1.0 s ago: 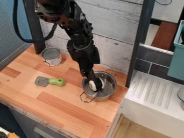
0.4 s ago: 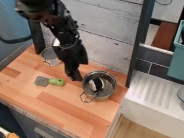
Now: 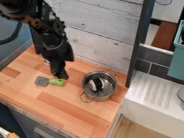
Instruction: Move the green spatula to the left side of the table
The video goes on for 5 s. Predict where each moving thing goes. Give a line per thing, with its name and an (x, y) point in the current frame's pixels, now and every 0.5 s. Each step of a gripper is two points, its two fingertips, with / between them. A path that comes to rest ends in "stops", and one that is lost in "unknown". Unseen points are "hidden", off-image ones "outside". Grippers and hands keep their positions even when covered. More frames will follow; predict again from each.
spatula with green handle: (49, 82) (49, 82) (49, 82) (46, 81) (32, 76) (17, 71) (9, 70) (10, 74) stops
black robot gripper: (61, 79)/(68, 78) (56, 84)/(61, 81) (56, 88)/(59, 81) (52, 86)/(56, 80) (41, 77)/(41, 72) (30, 69)/(26, 64) (22, 66)/(16, 60) (18, 70)/(14, 64) (18, 71)/(13, 65) (21, 73)/(11, 65) (22, 63)/(13, 55)

